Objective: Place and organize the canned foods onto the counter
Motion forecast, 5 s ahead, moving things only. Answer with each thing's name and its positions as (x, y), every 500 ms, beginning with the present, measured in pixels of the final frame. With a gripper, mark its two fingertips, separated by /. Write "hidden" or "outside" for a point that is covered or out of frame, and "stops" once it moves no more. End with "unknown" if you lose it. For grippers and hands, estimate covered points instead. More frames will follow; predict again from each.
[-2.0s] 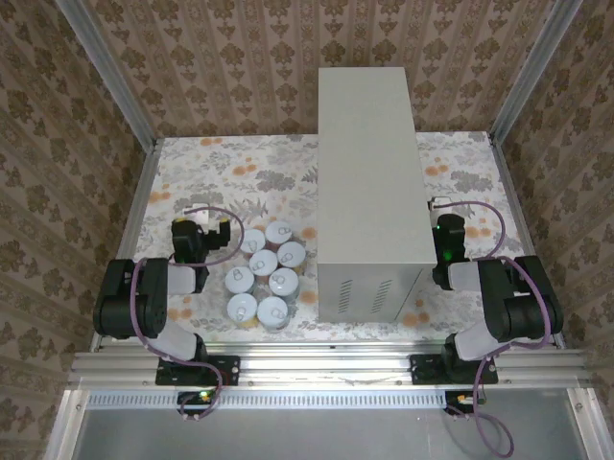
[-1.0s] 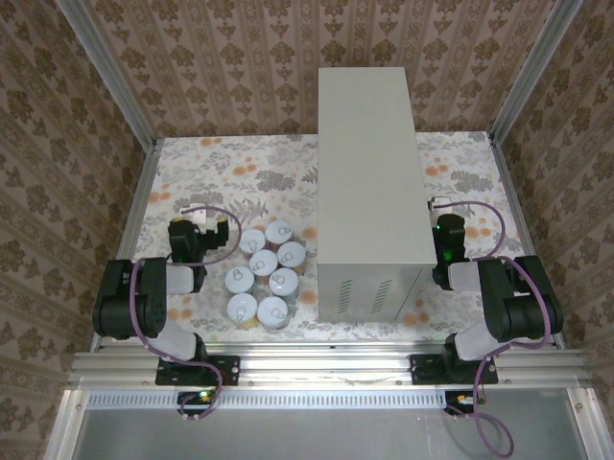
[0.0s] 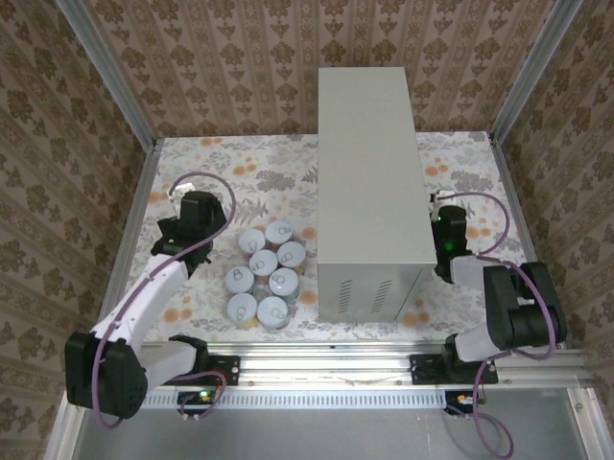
pink can with pull-tab lid: (253, 245) (253, 245) (253, 245) (253, 245) (253, 245) (253, 245) (254, 245) (254, 245) (254, 245) (254, 244) (251, 229)
robot's left gripper: (173, 221)/(209, 209) (206, 229)/(240, 223) (224, 237)/(257, 234) (230, 239)/(262, 237) (231, 241)/(264, 240) (233, 240)/(265, 239) (237, 241)/(269, 242) (234, 243)/(267, 244) (238, 240)/(268, 241) (240, 240)/(267, 241) (235, 239)/(259, 240)
robot's right gripper: (413, 209)/(446, 210) (448, 156)/(490, 165) (392, 169)/(434, 153) (311, 230)/(341, 192) (309, 230)/(339, 191) (306, 233)/(335, 195) (305, 231)/(334, 195) (304, 229)/(333, 193) (303, 230)/(333, 194) (304, 232)/(333, 196) (301, 235)/(328, 197)

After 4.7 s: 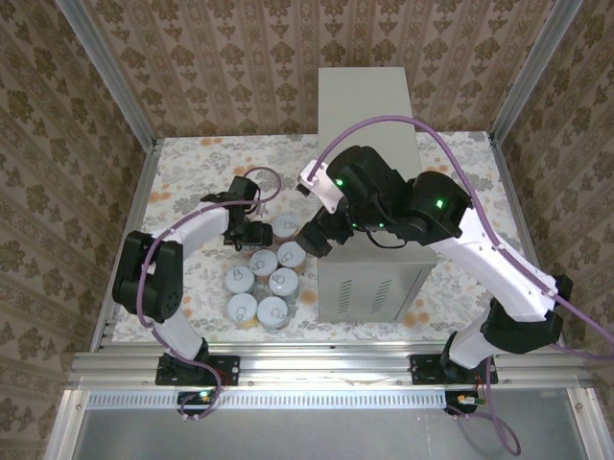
pink can with pull-tab lid: (254, 243) (249, 219) (255, 203) (269, 206) (273, 217) (278, 221) (283, 212) (289, 203) (293, 196) (297, 195) (303, 188)
robot's left gripper: (241, 240)/(265, 241) (232, 224)/(256, 225) (245, 189)/(266, 194) (262, 199)/(273, 210) (267, 209)/(276, 223) (269, 210)/(277, 225) (269, 208)/(277, 223) (270, 199)/(275, 227) (276, 188)/(280, 221) (289, 173)/(295, 199) (301, 169)/(306, 191)
robot's right gripper: (301, 232)/(330, 196) (302, 241)/(327, 203) (310, 253)/(330, 210) (292, 256)/(307, 209) (276, 250)/(293, 203) (270, 242)/(287, 197) (268, 239)/(280, 204) (271, 230)/(288, 199) (281, 216)/(300, 190) (279, 220)/(299, 194) (286, 214)/(307, 190)

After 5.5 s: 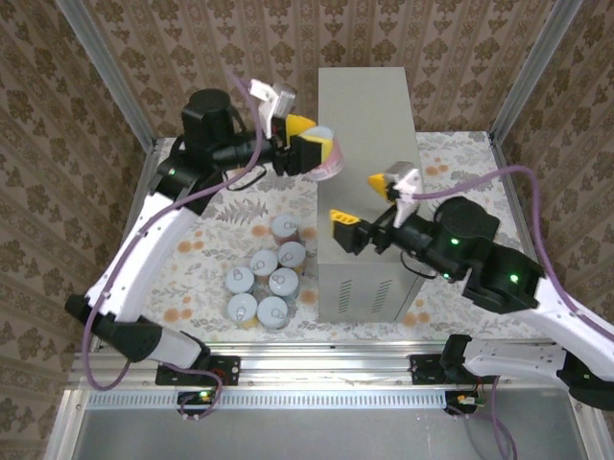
pink can with pull-tab lid: (320, 153) (339, 122) (346, 111) (345, 113) (344, 113) (344, 113) (348, 112) (368, 97) (383, 82) stops
robot's left gripper: (316, 128)/(330, 145) (339, 82)/(360, 99) (342, 91)/(362, 108) (338, 89)/(366, 114) (258, 119)/(291, 142) (222, 170)/(257, 193) (223, 183)/(257, 206) (226, 184)/(259, 207) (231, 186)/(263, 208) (232, 186)/(264, 208) (237, 205)/(269, 221)
robot's right gripper: (332, 210)/(368, 181) (399, 215)/(441, 193) (404, 218)/(447, 196) (382, 214)/(425, 192) (356, 166)/(402, 152) (331, 124)/(375, 117) (330, 108)/(368, 104) (359, 91)/(389, 90) (366, 73)/(396, 73) (359, 78)/(396, 76) (371, 74)/(413, 69)

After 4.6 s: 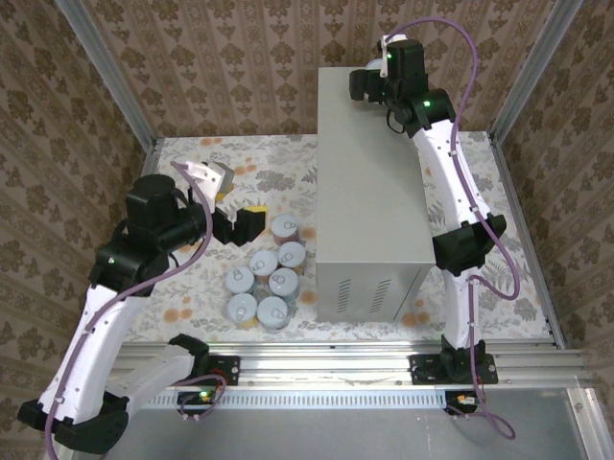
pink can with pull-tab lid: (285, 230) (285, 230) (285, 230) (285, 230) (285, 230) (285, 230) (283, 228) (267, 209) (264, 199) (279, 210) (285, 215)
robot's left gripper: (234, 187)/(265, 209) (238, 210)/(269, 224) (244, 235)/(275, 239) (258, 228)/(288, 228) (269, 216)/(300, 216) (269, 223)/(299, 225) (270, 224)/(294, 227) (253, 204)/(278, 208) (250, 185)/(272, 193) (269, 199)/(279, 214) (273, 205)/(281, 220)
robot's right gripper: (359, 78)/(397, 76) (379, 74)/(422, 69) (389, 147)/(433, 131) (346, 231)/(377, 198) (323, 239)/(352, 201) (314, 238)/(343, 199) (312, 237)/(341, 197) (320, 243)/(348, 203) (323, 254)/(345, 211) (295, 246)/(316, 202) (278, 241)/(299, 198)

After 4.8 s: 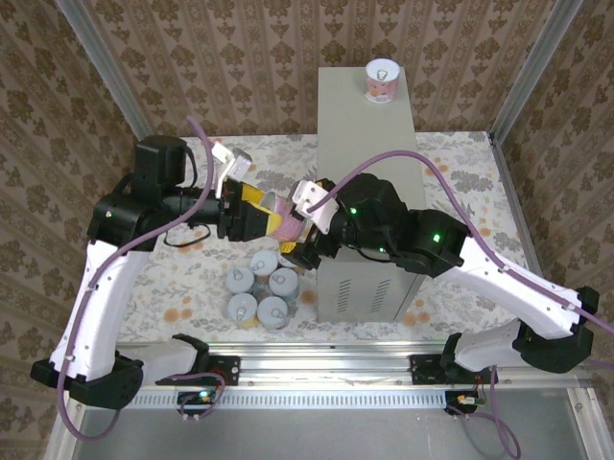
pink can with pull-tab lid: (282, 218) (289, 211) (296, 205) (300, 195) (312, 187) (328, 176) (345, 180) (345, 178) (345, 177) (347, 161) (349, 134)
robot's left gripper: (273, 205)/(280, 220) (274, 204)/(281, 219) (289, 198)/(294, 222) (300, 186)/(306, 213) (311, 173)/(318, 194) (325, 148)/(339, 168) (345, 157)/(363, 180) (343, 150)/(365, 178) (291, 141)/(320, 176) (252, 159)/(284, 191) (237, 167)/(270, 194)
robot's right gripper: (283, 243)/(304, 199) (277, 237)/(292, 204) (286, 230)/(304, 202) (290, 220)/(310, 197) (296, 219)/(317, 197) (331, 212)/(365, 184) (371, 210)/(413, 185) (362, 209)/(404, 185) (340, 193)/(382, 171) (336, 167)/(368, 155) (336, 116)/(366, 107)

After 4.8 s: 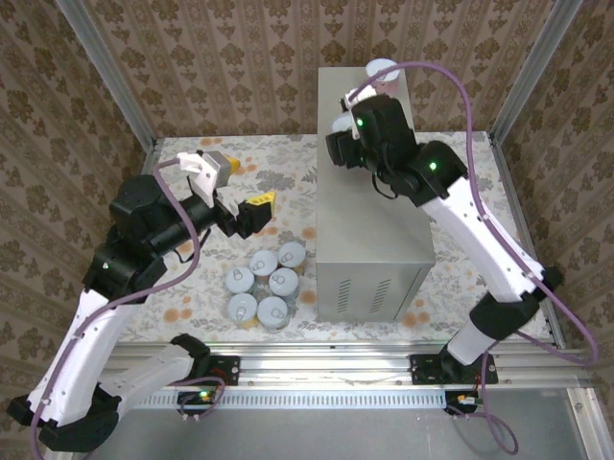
pink can with pull-tab lid: (349, 137) (347, 129) (346, 121) (344, 114) (344, 112) (344, 102) (340, 90) (342, 84) stops
robot's left gripper: (240, 165)/(273, 194) (234, 167)/(267, 192) (261, 152)/(291, 172) (301, 119)/(328, 142) (327, 109)/(350, 129) (336, 97)/(355, 113) (329, 85)/(349, 100) (333, 82)/(354, 98) (334, 77)/(357, 95) (326, 82)/(352, 103) (308, 83)/(336, 103)
robot's right gripper: (338, 137)/(367, 128) (333, 111)/(363, 102) (326, 112)/(367, 99) (391, 144)/(438, 130) (432, 193)/(479, 179) (431, 206)/(477, 193) (429, 211)/(474, 199) (427, 213)/(472, 201) stops

